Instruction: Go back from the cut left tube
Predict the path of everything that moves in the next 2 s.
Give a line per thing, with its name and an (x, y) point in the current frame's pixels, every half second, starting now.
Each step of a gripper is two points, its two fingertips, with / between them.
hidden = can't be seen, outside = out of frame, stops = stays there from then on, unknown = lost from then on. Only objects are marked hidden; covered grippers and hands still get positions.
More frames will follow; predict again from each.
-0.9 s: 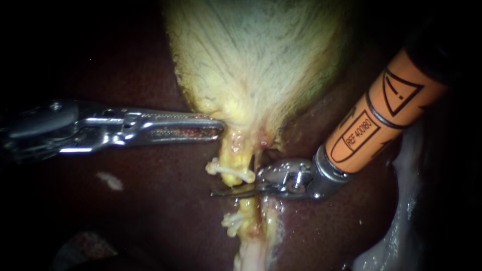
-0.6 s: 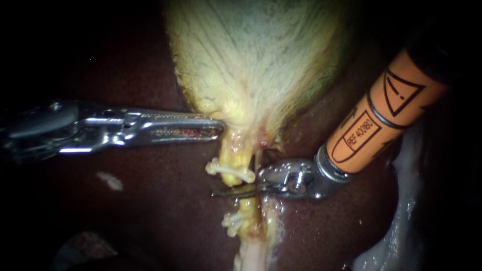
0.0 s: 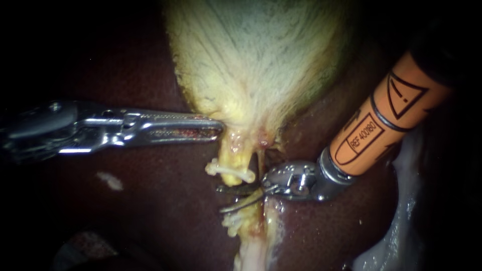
left gripper: (223, 125)/(220, 136) (222, 125)/(219, 136) (221, 125)/(218, 136) (226, 130)/(223, 141) (244, 148)/(240, 157)
right gripper: (216, 189)/(221, 212) (232, 193)/(237, 227) (286, 189)/(296, 226) (302, 146)/(310, 188) (303, 148)/(312, 190)

